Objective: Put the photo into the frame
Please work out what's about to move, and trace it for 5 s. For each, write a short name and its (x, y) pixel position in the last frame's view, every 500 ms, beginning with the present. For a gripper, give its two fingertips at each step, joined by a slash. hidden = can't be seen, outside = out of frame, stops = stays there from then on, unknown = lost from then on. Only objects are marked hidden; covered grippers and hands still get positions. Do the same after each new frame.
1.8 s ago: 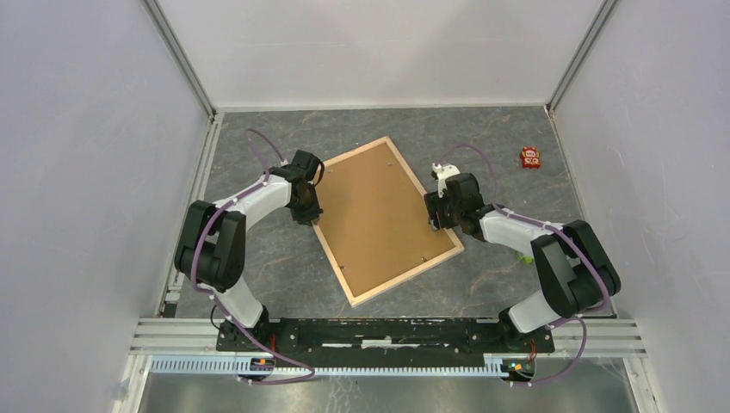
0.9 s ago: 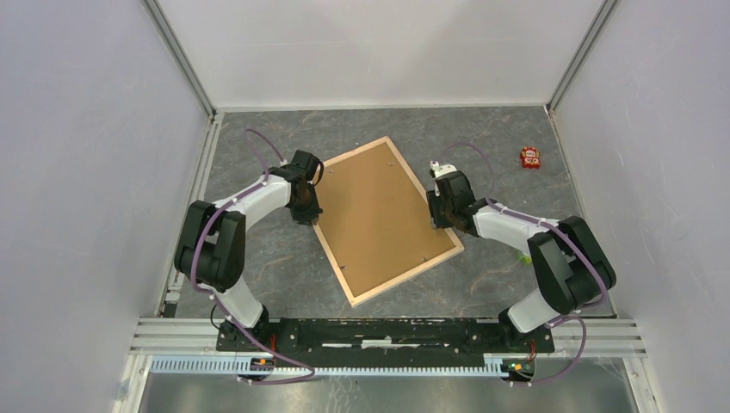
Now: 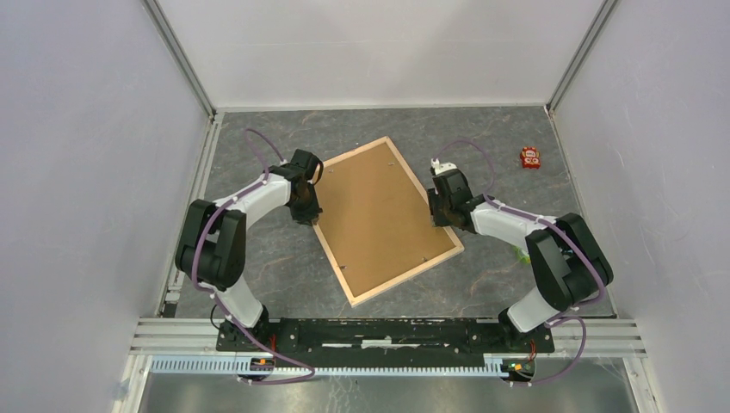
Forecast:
robot's left gripper: (314, 224)/(316, 223) (321, 215)/(324, 214) (316, 216)/(335, 212) (323, 219)/(331, 218) (324, 221)/(329, 220) (324, 221)/(329, 220) (324, 221)/(329, 220) (324, 221)/(329, 220) (316, 222)/(334, 220) (318, 242)/(338, 238) (333, 208)/(352, 202)
robot's right gripper: (433, 219)/(443, 217) (428, 233)/(447, 231) (427, 202)/(452, 198) (415, 168)/(439, 164) (417, 172)/(435, 168) (415, 167)/(432, 163) (417, 166)/(428, 164) (422, 165)/(425, 165) (414, 182)/(437, 178) (426, 223)/(447, 219) (422, 241)/(443, 238)

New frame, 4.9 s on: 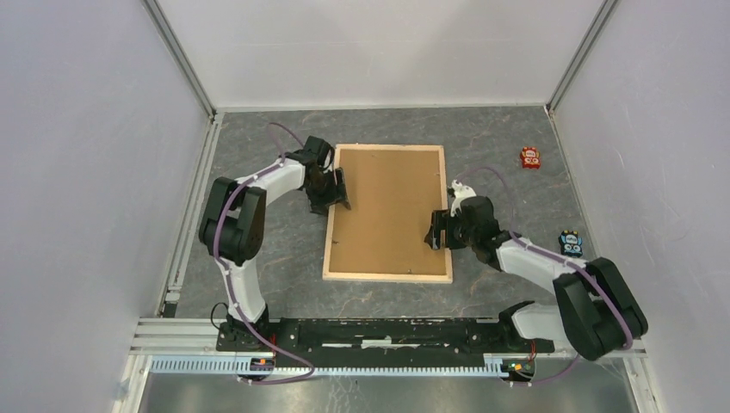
wooden picture frame with photo: (388, 213) (380, 209) (380, 209) (380, 209) (384, 210) (385, 226) stops
robot's left gripper: (332, 215)/(351, 209) (319, 187)/(341, 183) (316, 248)/(335, 238) (325, 256)/(345, 242) (325, 254)/(345, 241) (308, 241)/(328, 232) stops
robot's right gripper: (424, 239)/(445, 235) (403, 252)/(426, 245) (422, 167)/(449, 161) (413, 139)/(436, 134) (421, 164)/(442, 161) (440, 214)/(463, 214) (437, 198)/(462, 199) (440, 192)/(459, 193) (439, 190)/(454, 190) (448, 188)/(450, 188) (445, 188)/(452, 187)

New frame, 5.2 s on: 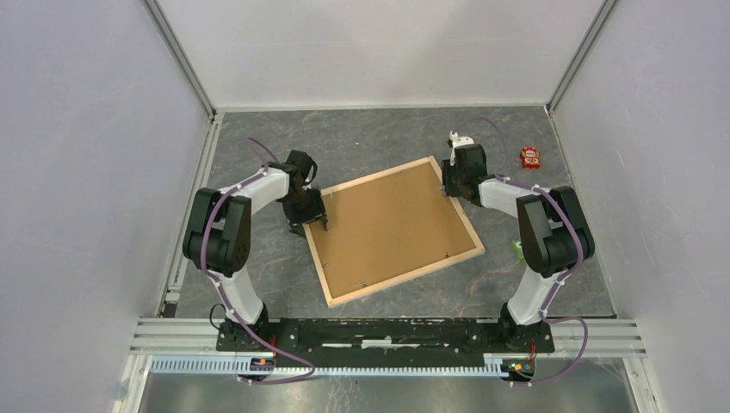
wooden picture frame with photo: (386, 229) (386, 228) (386, 227) (386, 227) (386, 227) (386, 227) (380, 230) (373, 235) (367, 237) (373, 226) (376, 202)
robot's left gripper: (307, 235)/(326, 228) (308, 235)/(327, 228) (306, 211)/(328, 205) (355, 226)/(377, 233) (393, 251)/(414, 272) (397, 255)/(417, 278) (398, 256)/(417, 279) (401, 258)/(419, 282) (403, 258)/(413, 281) (397, 246)/(399, 253) (412, 185)/(417, 193)
robot's right gripper: (444, 188)/(454, 187) (447, 186)/(450, 186) (449, 195)/(470, 194) (460, 234)/(480, 244) (464, 233)/(479, 245) (461, 240)/(475, 252) (462, 250)/(475, 261) (467, 253)/(467, 253) (459, 239)/(459, 239) (457, 201)/(475, 220) (575, 129)/(608, 151)

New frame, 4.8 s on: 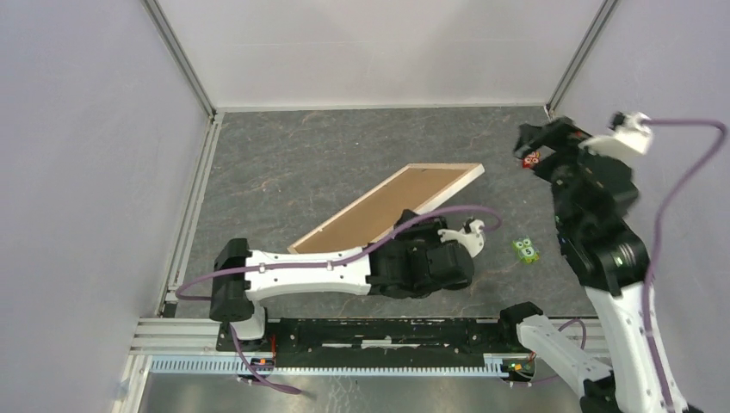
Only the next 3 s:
wooden picture frame with photo: (382, 218) (363, 168) (313, 170) (306, 180) (278, 182) (279, 193) (279, 194)
robot's left gripper: (407, 210)/(410, 217) (370, 137)/(377, 142) (292, 129)/(299, 128) (265, 181)/(267, 175) (234, 204)/(234, 198) (226, 222)/(223, 190) (257, 134)/(276, 120)
robot's right gripper: (525, 124)/(558, 142) (577, 142)/(609, 166) (555, 148)/(588, 169) (492, 159)/(525, 169) (432, 203)/(457, 200) (435, 205)/(461, 200) (463, 170)/(497, 159)

